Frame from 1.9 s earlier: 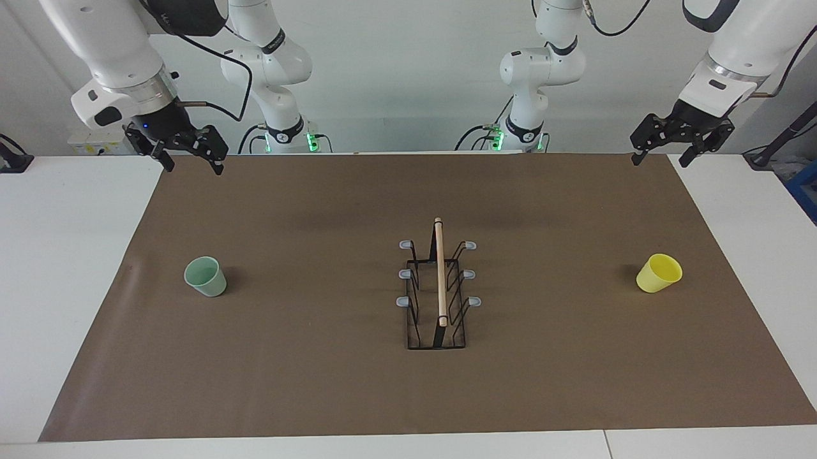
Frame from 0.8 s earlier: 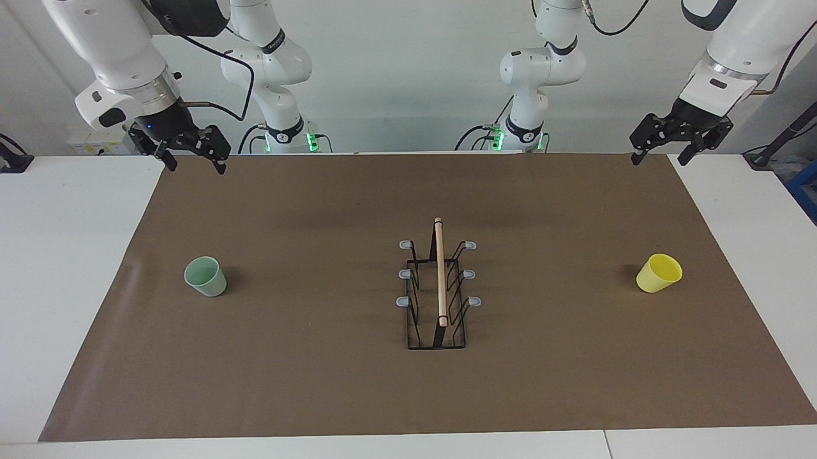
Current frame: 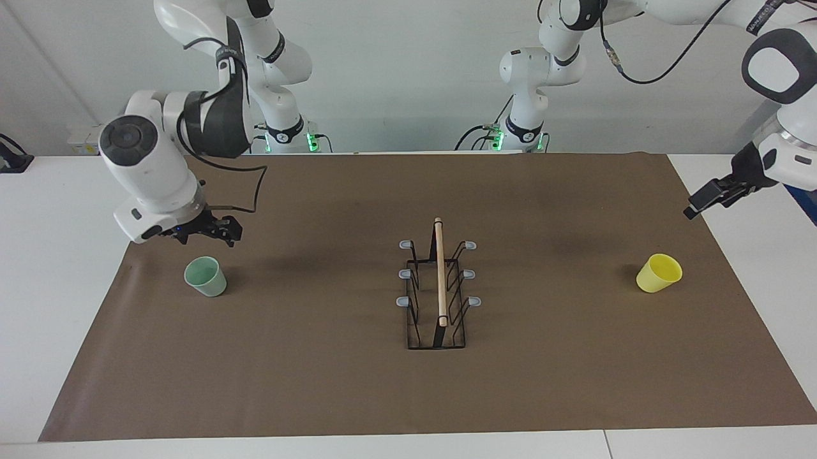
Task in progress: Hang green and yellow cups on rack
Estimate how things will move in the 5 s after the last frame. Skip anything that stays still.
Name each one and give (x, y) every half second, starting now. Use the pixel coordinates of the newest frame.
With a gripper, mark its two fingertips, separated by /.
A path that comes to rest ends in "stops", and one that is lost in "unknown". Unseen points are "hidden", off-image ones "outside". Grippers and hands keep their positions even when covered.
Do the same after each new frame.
green cup: (206, 277) (206, 277) (206, 277) (206, 277) (205, 277) (203, 275) (205, 270) (218, 258) (244, 245) (279, 236) (321, 242)
robot's left gripper: (692, 214)/(724, 203) (712, 243)/(722, 220) (717, 273)/(716, 245) (717, 286)/(710, 257) (708, 289)/(692, 258) (704, 281)/(680, 253) (696, 275)/(667, 250) (678, 278)/(649, 254) (675, 289)/(643, 266) (674, 292)/(642, 270) (670, 295)/(637, 274)
robot's right gripper: (187, 241)/(230, 243) (197, 285)/(238, 272) (216, 295)/(237, 267) (218, 297)/(228, 267) (212, 294)/(219, 263) (201, 298)/(207, 269) (199, 295)/(205, 274) (209, 284)/(221, 265) (237, 256)/(257, 238) (269, 250)/(292, 232) (314, 261)/(339, 242)

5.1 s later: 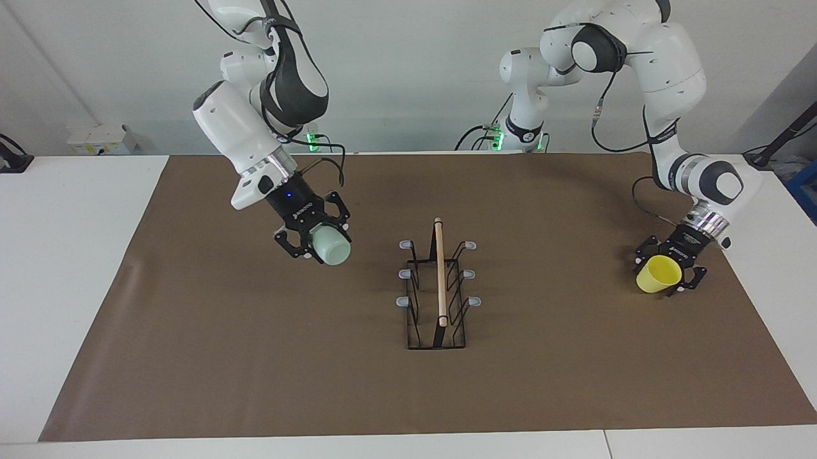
green cup: (329, 244) (350, 233) (372, 222) (384, 218) (396, 219) (405, 220) (408, 222) (407, 226) (410, 228) stops
yellow cup: (659, 273) (661, 275) (687, 269) (709, 261) (709, 252) (698, 246) (688, 247) (686, 255) (682, 257) (667, 259) (629, 254)
robot's left gripper: (669, 296)/(637, 274) (663, 296)/(640, 280) (691, 291)/(665, 276) (715, 285)/(688, 269) (728, 278)/(704, 262) (711, 271)/(698, 253) (693, 270)/(691, 251) (695, 279)/(699, 260) (688, 280)/(696, 260) (676, 284)/(687, 263) (647, 281)/(662, 260)
robot's right gripper: (323, 262)/(348, 243) (347, 253)/(371, 233) (370, 242)/(393, 221) (384, 238)/(405, 217) (394, 239)/(414, 218) (408, 238)/(426, 216) (409, 240)/(428, 219) (408, 243)/(427, 222) (409, 244)/(428, 223) (413, 245)/(432, 224) (414, 251)/(432, 231)

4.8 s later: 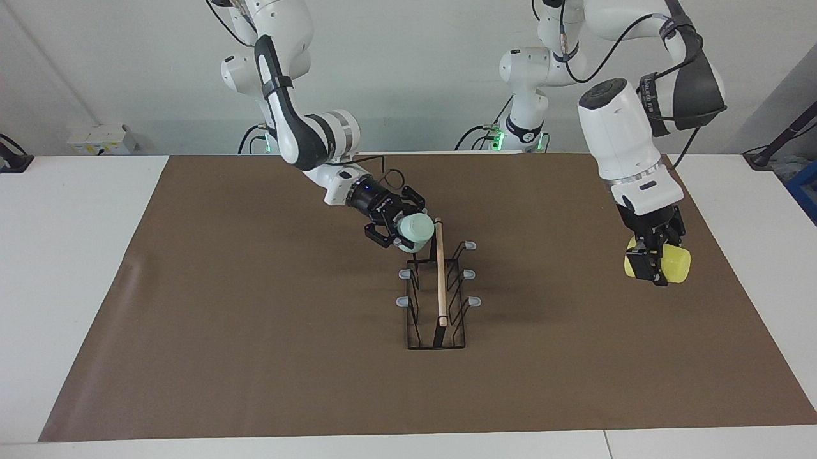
green cup: (414, 231) (412, 235) (411, 239) (409, 245) (408, 254) stops
yellow cup: (657, 261) (599, 247) (546, 234) (509, 227) (495, 226) (488, 230) (481, 234) (473, 236) (469, 237) (466, 240) (465, 254)
robot's left gripper: (664, 284)/(678, 263) (615, 272)/(633, 253) (545, 254)/(567, 240) (507, 245)/(531, 233) (496, 243)/(519, 234) (486, 248)/(509, 239) (480, 252)/(502, 244) (472, 254)/(493, 246) (467, 254)/(488, 247) (464, 253)/(485, 246) (458, 250)/(488, 240)
robot's right gripper: (415, 247)/(433, 226) (412, 252)/(431, 232) (411, 253)/(429, 234) (404, 255)/(429, 228) (381, 261)/(409, 236) (333, 270)/(365, 248) (277, 282)/(304, 263) (235, 289)/(259, 265) (194, 290)/(221, 261) (174, 280)/(214, 255) (196, 248)/(241, 236)

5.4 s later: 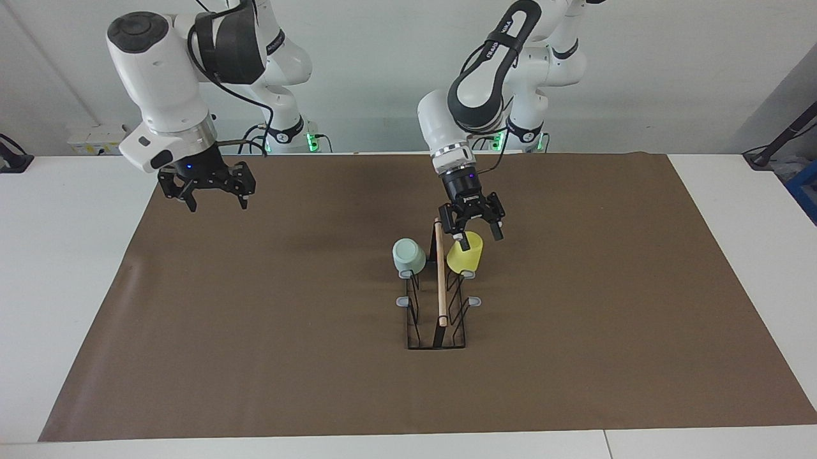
robot's left gripper: (470, 251)/(500, 241) (526, 270)/(553, 259) (582, 273)/(608, 265) (611, 272)/(643, 262) (630, 278)/(668, 265) (648, 279)/(688, 265) (657, 266)/(703, 255) (655, 227)/(706, 223) (633, 187)/(681, 186) (612, 181)/(655, 183) (614, 171)/(657, 173)
robot's right gripper: (195, 208)/(242, 206) (182, 183)/(227, 186) (178, 183)/(223, 186) (173, 170)/(217, 173) (178, 170)/(223, 173) stops

